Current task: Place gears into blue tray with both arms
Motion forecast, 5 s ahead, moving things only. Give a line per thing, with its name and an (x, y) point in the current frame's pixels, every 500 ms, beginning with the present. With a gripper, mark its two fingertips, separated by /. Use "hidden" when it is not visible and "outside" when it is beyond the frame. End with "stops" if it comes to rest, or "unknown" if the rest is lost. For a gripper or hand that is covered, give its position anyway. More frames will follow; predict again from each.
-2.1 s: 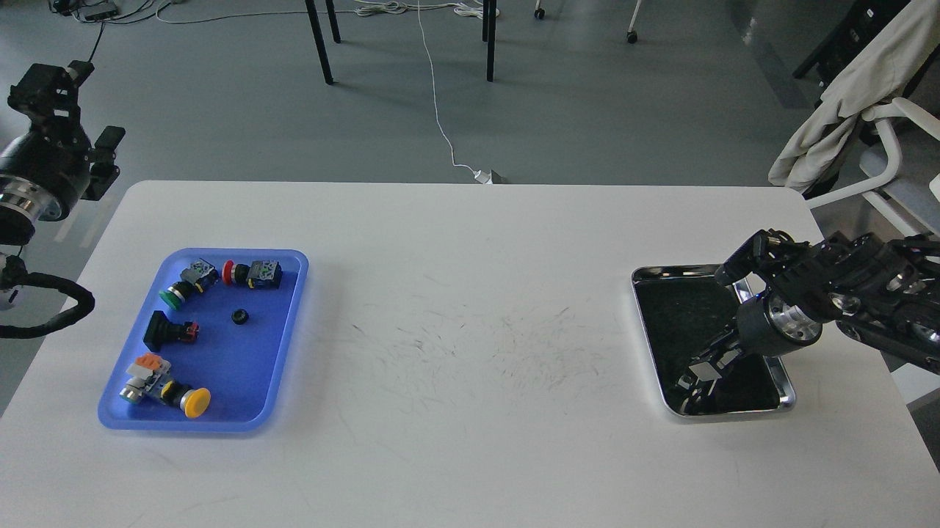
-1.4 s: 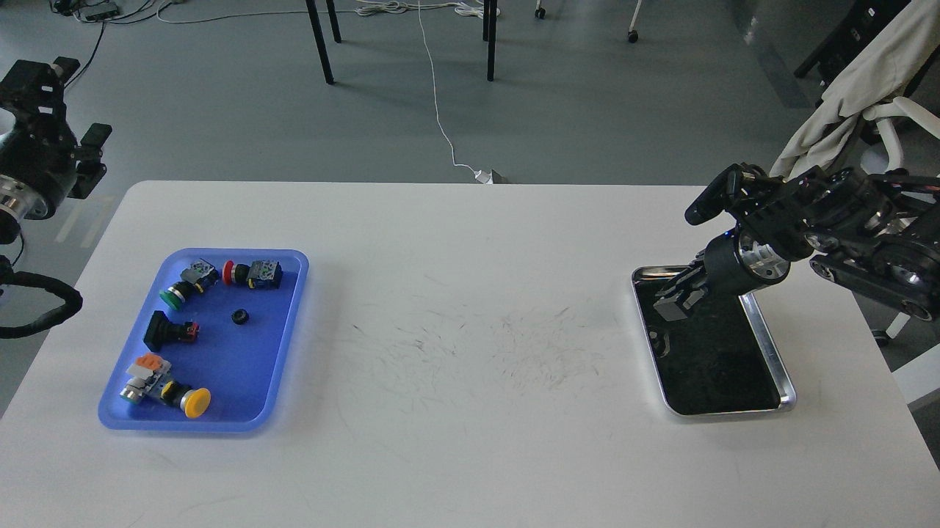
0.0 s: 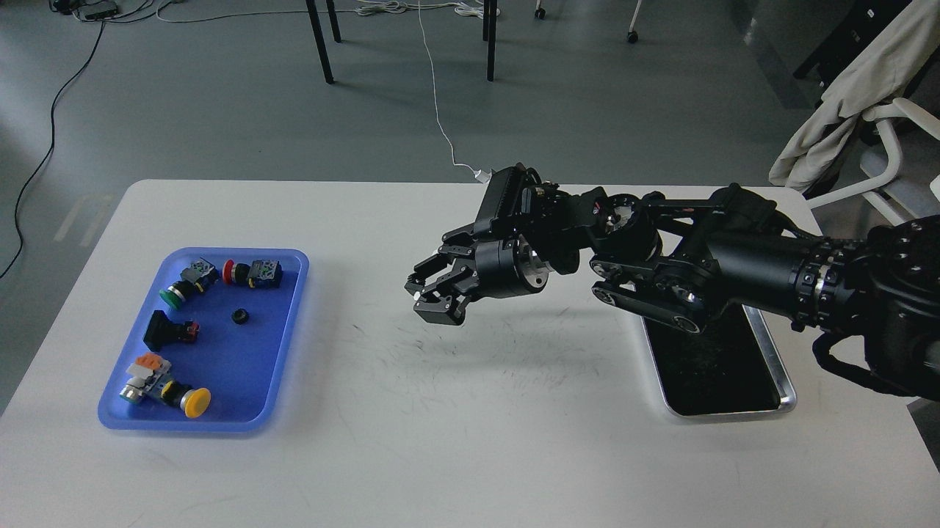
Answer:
small black gear: (411, 287) (420, 273) (419, 290) (413, 341) (429, 357) (441, 355) (432, 365) (415, 371) (394, 374) stops
robot's left gripper: outside outside outside outside outside outside outside outside outside outside outside/(2, 134)
robot's right gripper: (413, 287)/(413, 287) (428, 266)/(428, 265) (412, 292)/(413, 291) (412, 341)/(412, 340) (428, 360)/(430, 356) (438, 356)/(440, 352) (427, 373)/(433, 358) (419, 371)/(437, 337) (397, 211)/(435, 192) (473, 85)/(510, 94) (670, 17)/(687, 51)

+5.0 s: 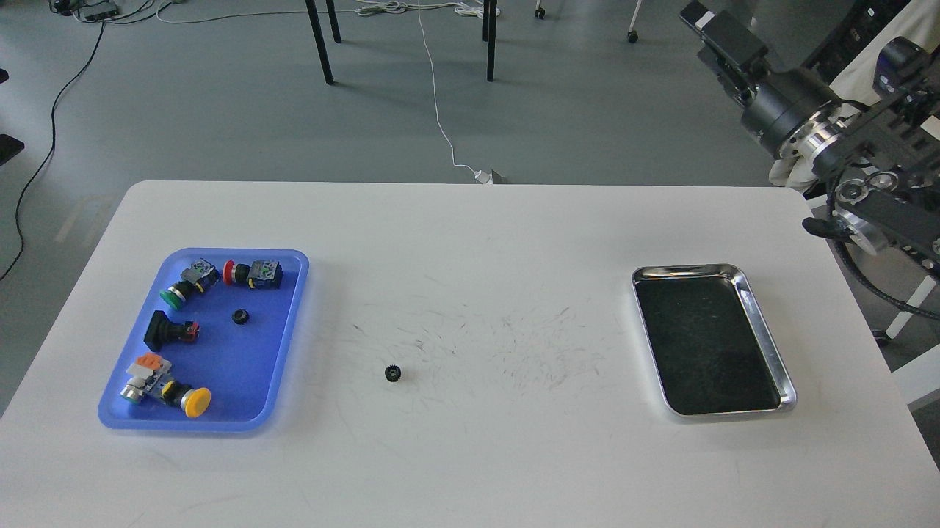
robot's left gripper: outside/(4, 136) (63, 152)/(53, 203) (116, 197)/(89, 228) (211, 301)/(173, 299) (266, 359)/(231, 346) (305, 394)/(274, 357) (361, 391)/(333, 352) (407, 404)/(382, 362) (405, 401)/(381, 358) (400, 380)/(381, 336) (403, 395)/(387, 351)
robot's right gripper: (676, 14)/(692, 50) (819, 16)/(809, 71) (833, 67)/(824, 120) (812, 87)/(789, 146) (720, 104)/(698, 165) (723, 101)/(694, 163) (737, 107)/(695, 164) (782, 115)/(731, 167) (788, 115)/(736, 166) (789, 119)/(738, 171) (785, 127)/(735, 177)

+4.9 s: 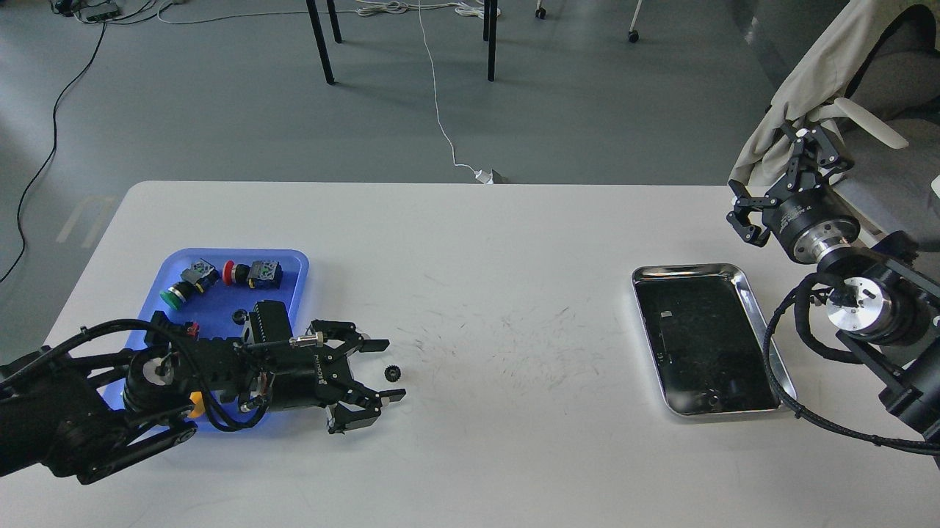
small black gear: (392, 374) (392, 374) (392, 374) (392, 374) (391, 377) (340, 360) (286, 332) (245, 331) (244, 342) (240, 342) (228, 353)
robot's left gripper: (403, 394)/(387, 350) (412, 390)/(399, 352) (402, 389)/(393, 363) (397, 391)/(392, 375) (389, 384)/(387, 378) (346, 367)/(344, 361) (287, 337)/(284, 331) (248, 336)/(245, 330) (248, 347)/(244, 341) (245, 347)/(241, 341) (231, 359)/(227, 353)
robot's right gripper: (785, 126)/(735, 177) (779, 130)/(731, 181) (778, 135)/(730, 185) (775, 141)/(728, 191) (774, 144)/(728, 194) (772, 151)/(727, 200) (750, 153)/(708, 203) (769, 140)/(723, 190) (779, 137)/(733, 188) stops

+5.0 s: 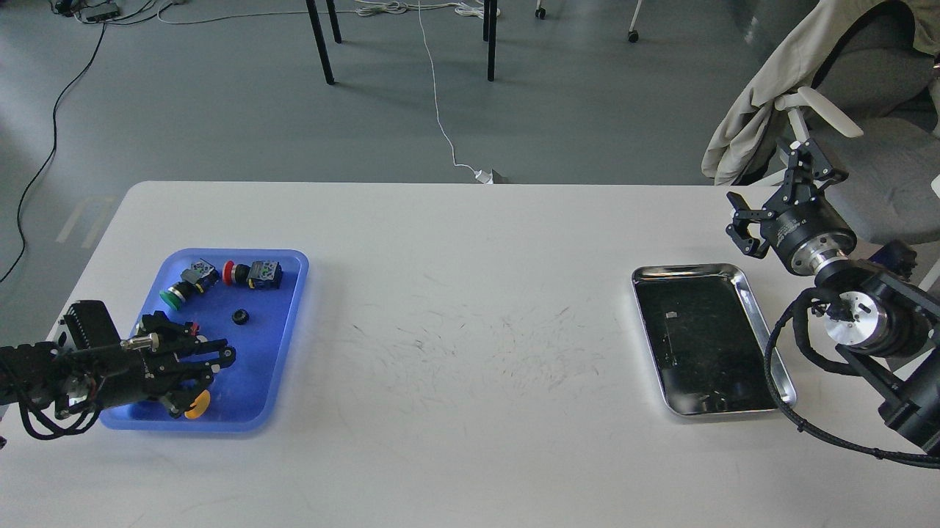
robot's left gripper: (230, 359)/(227, 353) (232, 365)/(224, 350) (229, 365)/(218, 344) (229, 306)/(208, 282) (246, 207)/(204, 185) (286, 136)/(248, 135) (284, 20)/(276, 64) (294, 27)/(296, 82) (300, 29)/(306, 86) (278, 32)/(295, 92) (240, 25)/(266, 83)
robot's right gripper: (779, 138)/(733, 189) (781, 138)/(735, 189) (781, 139)/(735, 189) (779, 136)/(733, 187) (785, 135)/(739, 187) (800, 133)/(753, 187) (808, 136)/(760, 190) (833, 112)/(777, 167) (829, 93)/(768, 147) (834, 105)/(766, 153) (843, 122)/(775, 168)

